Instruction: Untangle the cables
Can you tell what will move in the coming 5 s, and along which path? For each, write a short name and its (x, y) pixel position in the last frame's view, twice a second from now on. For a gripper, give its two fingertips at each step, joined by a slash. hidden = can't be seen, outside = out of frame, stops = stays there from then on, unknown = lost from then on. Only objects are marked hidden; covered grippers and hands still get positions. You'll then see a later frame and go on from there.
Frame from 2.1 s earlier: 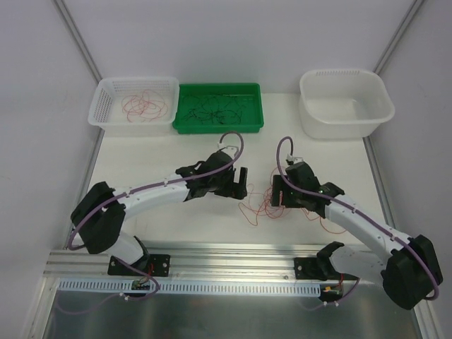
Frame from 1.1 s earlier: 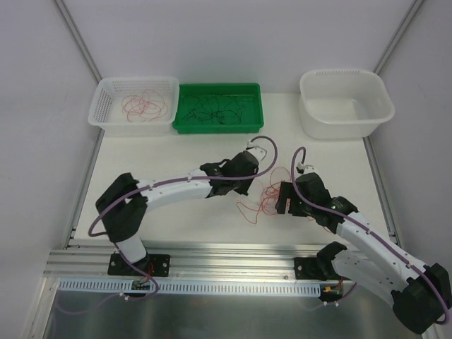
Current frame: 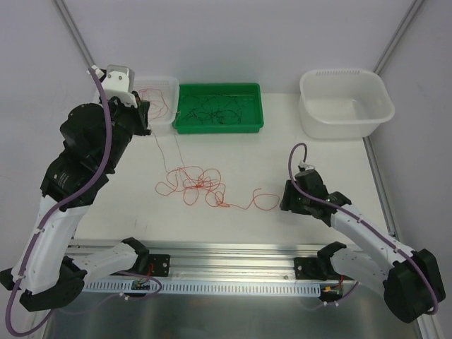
thin pale red cable: (179, 168) (185, 169) (181, 166) (180, 164) (178, 169) (176, 174) (173, 176) (162, 175) (169, 175) (173, 177) (177, 183)
orange cable: (235, 200) (233, 201) (237, 200) (251, 200) (267, 198) (283, 197) (291, 196) (284, 195) (283, 194) (306, 198) (326, 199)
orange cable: (203, 185) (200, 184) (202, 184) (215, 181) (234, 181) (252, 180) (262, 180) (258, 183) (256, 184) (283, 182) (305, 179)
orange cable: (186, 184) (185, 182) (187, 182) (202, 182) (214, 179) (226, 177) (232, 177) (229, 180) (233, 180) (264, 180) (287, 180)
robot's left gripper: (149, 101)/(150, 101) (177, 145)/(177, 145) (163, 146)/(163, 146) (142, 134)/(143, 134) (103, 138)/(104, 138) (115, 139)/(116, 139) (129, 145)/(129, 145) (131, 148)/(131, 148) (127, 149)/(128, 149) (108, 151)/(109, 150) (89, 155)/(90, 155)
robot's right gripper: (281, 205)/(294, 207) (228, 185)/(245, 182) (200, 194)/(216, 191) (257, 190)/(257, 190) (317, 166)/(317, 166) (286, 175)/(297, 178) (240, 179)/(256, 176) (221, 187)/(235, 187) (231, 183)/(231, 183) (308, 173)/(308, 173) (333, 164)/(333, 164)

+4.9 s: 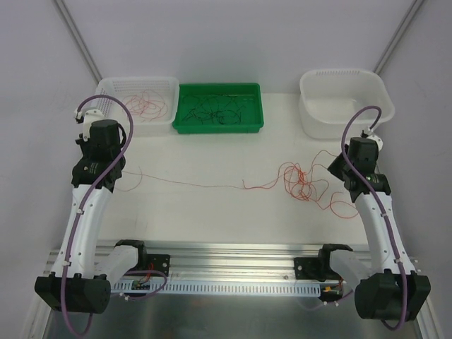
thin pale red cable: (177, 182) (178, 190) (176, 199) (174, 196) (174, 195) (170, 196) (170, 197) (170, 198) (170, 199) (166, 199) (162, 199)
orange cable: (326, 199) (324, 200) (322, 199) (322, 199) (322, 199) (322, 199) (319, 198) (317, 196) (314, 195) stops
orange cable: (305, 179) (301, 182) (298, 181) (297, 180) (297, 179) (297, 179) (293, 181) (290, 184) (287, 186) stops
orange cable: (287, 180) (287, 181) (284, 184) (283, 183) (283, 182) (283, 182) (281, 184) (279, 187) (277, 190) (276, 192) (275, 195)
robot's left gripper: (90, 155)/(90, 155) (113, 160)/(118, 159) (168, 163)/(189, 174) (226, 174)/(232, 197) (247, 184)/(245, 202) (252, 188)/(250, 200) (252, 196)/(252, 197) (249, 187)/(249, 188) (242, 185)/(242, 186) (236, 185)/(236, 185) (234, 185)/(234, 185)
robot's right gripper: (333, 165)/(333, 165) (305, 179)/(315, 183) (288, 180)/(308, 183) (284, 185)/(305, 186) (290, 192)/(312, 192) (291, 193)/(313, 192) (288, 196)/(310, 196) (279, 194)/(299, 196) (266, 194)/(282, 193) (261, 191)/(272, 187) (254, 186)/(256, 184)

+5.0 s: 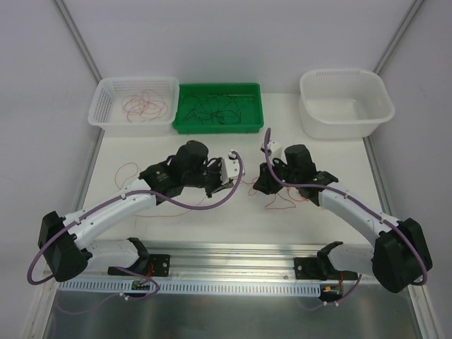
thin pale red cable: (162, 199) (166, 191) (150, 199) (137, 204) (135, 201) (135, 200) (135, 200) (135, 200) (135, 200) (135, 199) (134, 182)
robot's left gripper: (234, 185)/(234, 185) (201, 165)/(202, 166) (167, 163)/(168, 163) (145, 178)/(146, 178) (130, 173)/(132, 173) (122, 174)/(140, 170) (123, 171)/(143, 160) (122, 180)/(138, 164) (125, 180)/(137, 166) (131, 174)/(132, 174) (127, 146)/(127, 145)
robot's right gripper: (254, 186)/(256, 184) (271, 184)/(271, 184) (297, 178)/(297, 178) (275, 198)/(285, 198) (274, 201)/(285, 199) (275, 202)/(285, 201) (272, 204)/(289, 201) stops

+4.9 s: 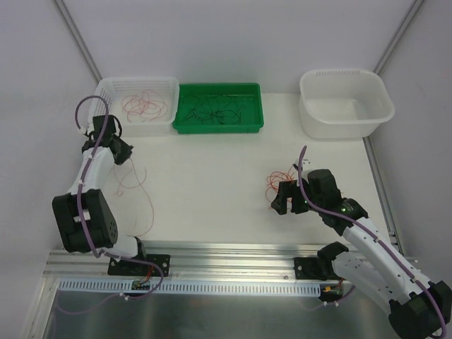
thin pale red cable: (134, 191) (133, 119) (136, 90) (142, 100) (145, 105) stops
orange cable: (314, 198) (314, 198) (314, 198) (314, 198) (314, 198) (312, 196) (280, 196) (279, 202) (287, 201) (294, 200) (300, 194)
orange cable: (285, 184) (285, 184) (285, 184) (285, 184) (285, 185) (284, 187) (258, 193) (252, 197) (255, 196) (258, 196) (257, 193)
orange cable: (281, 194) (281, 194) (281, 194) (281, 194) (281, 194) (279, 195) (246, 204) (233, 206) (234, 206) (236, 206) (228, 203)
robot's left gripper: (129, 156)/(129, 155) (114, 54)/(114, 54) (134, 50)/(134, 50) (140, 88)/(146, 86) (124, 88)/(146, 79) (165, 160)/(184, 157) (178, 195)/(194, 192) (185, 198)/(202, 196) (209, 199)/(229, 200) (224, 202)/(244, 207) (223, 201)/(224, 201)
robot's right gripper: (272, 204)/(291, 200) (272, 205)/(291, 201) (273, 208)/(292, 204) (273, 207)/(292, 204) (284, 196)/(307, 197) (277, 197)/(288, 198) (238, 193)/(238, 193) (233, 197)/(245, 191) (286, 192)/(306, 192) (285, 204)/(302, 205) (293, 205)/(293, 205)

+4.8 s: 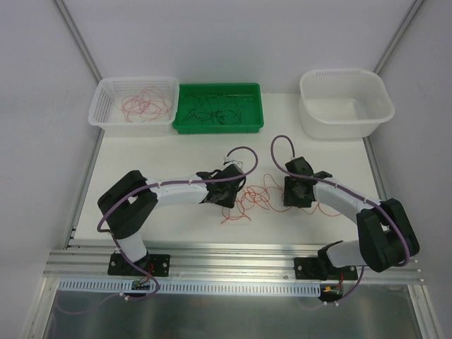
orange cable: (299, 200) (300, 188) (312, 157) (324, 135) (334, 104) (344, 88) (341, 107) stops
orange cable: (260, 196) (253, 190) (255, 195) (254, 206) (254, 210) (254, 210) (254, 210) (254, 210) (256, 212) (261, 211) (270, 200)
orange cable: (237, 206) (217, 200) (211, 198) stops
robot's left gripper: (226, 202)/(232, 204) (204, 197)/(204, 197) (198, 199)/(199, 199) (191, 194)/(208, 197) (166, 156)/(193, 160) (150, 166)/(177, 169) (154, 166)/(180, 170) (165, 170)/(190, 175) stops
robot's right gripper: (287, 205)/(297, 206) (309, 178)/(309, 178) (363, 117)/(363, 117) (356, 86)/(356, 86) (349, 54)/(349, 54) (361, 41)/(366, 43) (306, 90)/(330, 92) (245, 190)/(268, 183) (252, 209)/(274, 202) (260, 212)/(275, 209) (277, 202)/(277, 202)

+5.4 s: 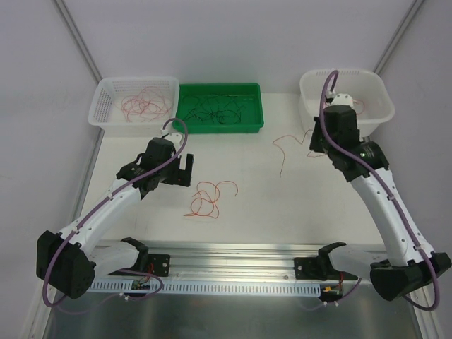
orange cable: (299, 145) (337, 94) (335, 98) (332, 103) stops
orange cable: (208, 200) (208, 200) (208, 200) (208, 200) (208, 200) (206, 201) (224, 191) (304, 121) (327, 109) (334, 112) (334, 112)
robot's left gripper: (166, 172)/(190, 177) (166, 173)/(190, 178) (167, 175)/(191, 181) (148, 166)/(175, 169) (128, 165)/(155, 161) (128, 165)/(155, 161) (128, 165)/(155, 161) (130, 165)/(157, 162) (132, 166)/(159, 163) (135, 166)/(162, 164) (126, 161)/(154, 158)
robot's right gripper: (316, 138)/(316, 138) (360, 61)/(360, 61) (338, 77)/(360, 84) (245, 132)/(267, 127) (201, 206)/(216, 190) (203, 208)/(215, 195) (224, 196)/(224, 196) (302, 116)/(302, 116) (348, 71)/(348, 71) (332, 95)/(354, 102) (364, 121)/(396, 132)

